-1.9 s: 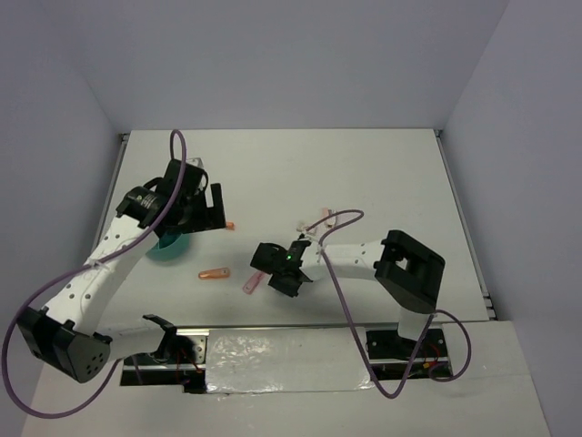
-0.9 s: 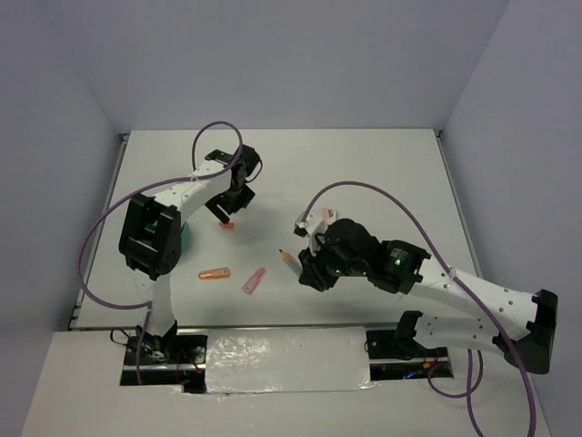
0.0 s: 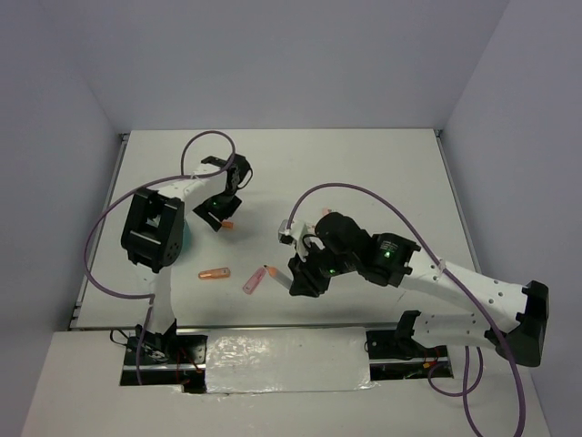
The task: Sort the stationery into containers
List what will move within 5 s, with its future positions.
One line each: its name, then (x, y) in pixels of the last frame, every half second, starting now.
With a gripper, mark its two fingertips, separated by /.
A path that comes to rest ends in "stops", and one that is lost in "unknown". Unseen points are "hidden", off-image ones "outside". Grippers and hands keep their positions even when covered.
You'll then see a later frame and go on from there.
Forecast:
grey highlighter with orange tip: (278, 277) (277, 275) (274, 261) (262, 235) (250, 220) (248, 219) hidden hidden hidden (225, 201) (223, 197)
small orange cap: (228, 225) (229, 225) (234, 204) (234, 186) (229, 191) (228, 195) (228, 197) hidden hidden (216, 192) (215, 187)
robot's left gripper: (215, 230)/(228, 216) (221, 226)/(227, 220) (230, 219)/(234, 214) (228, 164)/(233, 161) (223, 182)/(228, 179) (224, 185)/(230, 182) (224, 189)/(230, 186) (223, 190)/(228, 187) (219, 189)/(224, 185) (215, 189)/(219, 185) (213, 183)/(218, 180)
robot's right gripper: (291, 291)/(293, 284) (288, 290)/(291, 283) (286, 280)/(290, 275) (261, 254)/(268, 251) (258, 242)/(266, 239) (248, 240)/(256, 236) (240, 235)/(248, 232) (237, 228)/(245, 224) (236, 222)/(244, 218) (235, 219)/(242, 213) (235, 210)/(241, 204)

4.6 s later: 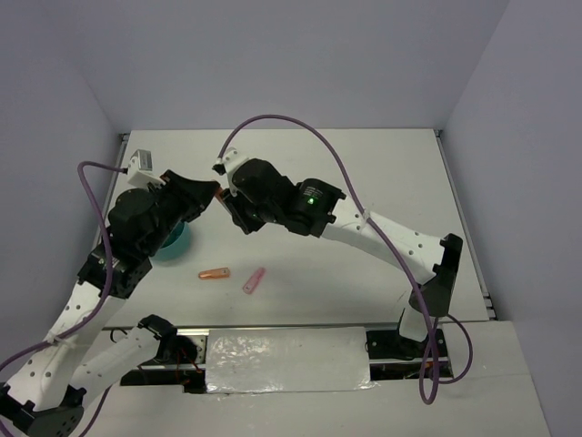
grey highlighter with orange tip: (225, 201) (223, 196) (224, 199) (225, 201) (224, 207) hidden hidden hidden hidden (170, 215) hidden
robot's left gripper: (215, 188)/(219, 185) (214, 183)/(218, 180) (215, 186)/(220, 183) (209, 188)/(215, 185) (200, 188)/(206, 185) (158, 179)/(165, 175) (151, 187)/(158, 183) (154, 199)/(165, 193) (143, 186)/(173, 168) (160, 200)/(191, 188) (167, 230)/(199, 221)
robot's right gripper: (235, 217)/(242, 211) (235, 210)/(241, 204) (234, 214)/(240, 207) (235, 214)/(240, 207) (240, 195)/(257, 182) (267, 202)/(285, 190) (282, 214)/(299, 203) (280, 218)/(298, 207) (275, 215)/(294, 205) (289, 230)/(313, 229) (298, 230)/(323, 232)

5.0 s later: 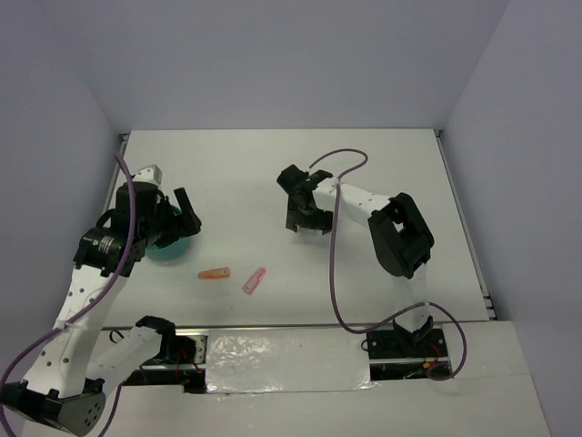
small white eraser: (307, 229) (306, 228) (281, 232) (252, 233) (239, 232) (232, 232) (204, 223) hidden hidden (126, 189) (137, 207)
robot's left gripper: (167, 230)/(199, 221) (171, 233)/(203, 226) (181, 219)/(212, 210) (226, 237)/(246, 220) (238, 230)/(248, 220) (239, 227)/(241, 225) (208, 219)/(211, 217) (144, 209)/(147, 207) (122, 182)/(124, 180) (130, 188)/(133, 187) (135, 200)/(138, 199)
robot's right gripper: (298, 230)/(323, 232) (295, 226)/(318, 229) (286, 233)/(301, 231) (241, 231)/(251, 217) (230, 232)/(238, 216) (227, 233)/(233, 218) (244, 223)/(256, 206) (272, 229)/(284, 210) (286, 253)/(294, 232) (297, 285)/(297, 256) (304, 292)/(302, 261)

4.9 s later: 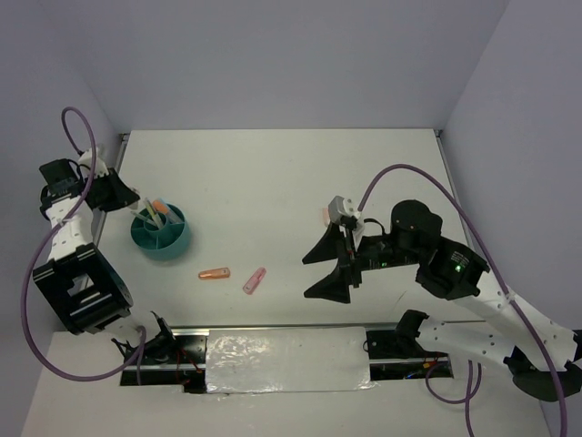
small white eraser: (135, 199) (139, 218) (139, 221) hidden hidden hidden hidden hidden hidden hidden hidden
pale pink mini stapler: (329, 218) (329, 218) (329, 218) (329, 218) hidden hidden (307, 219) (249, 219) (216, 217) (214, 218) (211, 216)
robot's left gripper: (134, 197)/(137, 196) (141, 213)/(144, 212) (142, 216)/(147, 215) (124, 212)/(149, 205) (94, 208)/(121, 187) (142, 251)/(172, 237) (143, 222)/(174, 209) (196, 217)/(217, 198) (216, 218)/(228, 200) (218, 213)/(222, 206) (208, 205)/(214, 199)
robot's right gripper: (304, 292)/(302, 261) (305, 294)/(302, 263) (305, 296)/(302, 263) (302, 295)/(300, 262) (288, 230)/(316, 223) (317, 222)/(343, 219) (320, 221)/(329, 220) (243, 231)/(249, 223) (219, 228)/(223, 218) (219, 228)/(222, 219) (222, 230)/(232, 213)

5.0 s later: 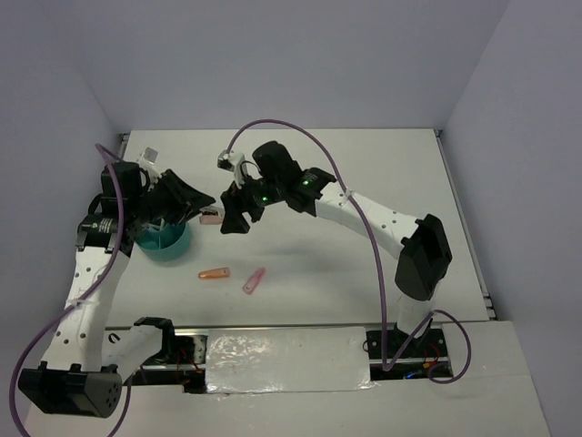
pale pink mini stapler: (211, 216) (167, 228) (136, 248) (139, 243) (138, 236) (143, 238) (147, 242) hidden hidden hidden (149, 243)
robot's left gripper: (208, 205)/(214, 199) (153, 220)/(160, 212) (120, 247)/(126, 238) (125, 240)/(129, 231) (123, 231)/(126, 221) (124, 236)/(127, 227) (121, 244)/(131, 217) (129, 246)/(151, 221) (147, 261)/(176, 246) (156, 254)/(187, 244) (211, 243)/(230, 231)
robot's right gripper: (222, 230)/(232, 213) (251, 226)/(265, 211) (256, 241)/(270, 225) (255, 255)/(266, 237) (255, 256)/(264, 237) (254, 255)/(263, 236) (250, 252)/(265, 230) (249, 257)/(281, 254) (248, 275)/(270, 277) (251, 287)/(252, 287) (239, 288)/(245, 284)

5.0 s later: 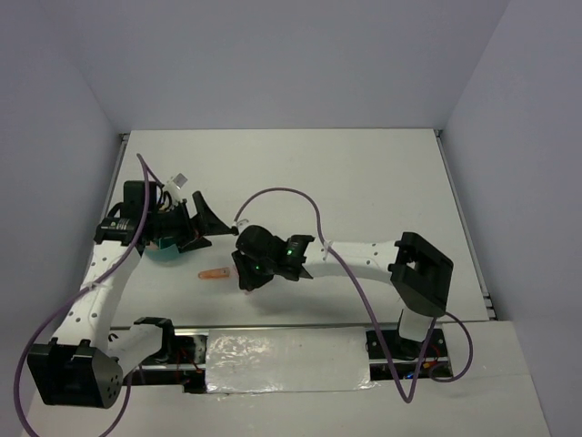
translucent pink correction tape: (243, 279) (242, 263) (251, 242) (249, 231) (236, 231) (234, 229) (197, 222) (171, 223) hidden hidden hidden
robot's left gripper: (212, 243)/(231, 230) (218, 241)/(234, 228) (218, 224)/(234, 212) (224, 220)/(237, 207) (230, 223)/(239, 213) (232, 219)/(234, 216) (196, 207)/(200, 204) (161, 207)/(166, 205) (155, 222)/(171, 218) (151, 221)/(179, 211) (159, 233)/(185, 213)
robot's right gripper: (240, 286)/(247, 283) (246, 272)/(252, 268) (255, 246)/(261, 242) (243, 247)/(248, 241) (237, 237)/(242, 231) (237, 234)/(242, 229) (244, 227)/(262, 214) (262, 233)/(279, 220) (262, 238)/(277, 224) (237, 275)/(255, 252) (216, 284)/(226, 262)

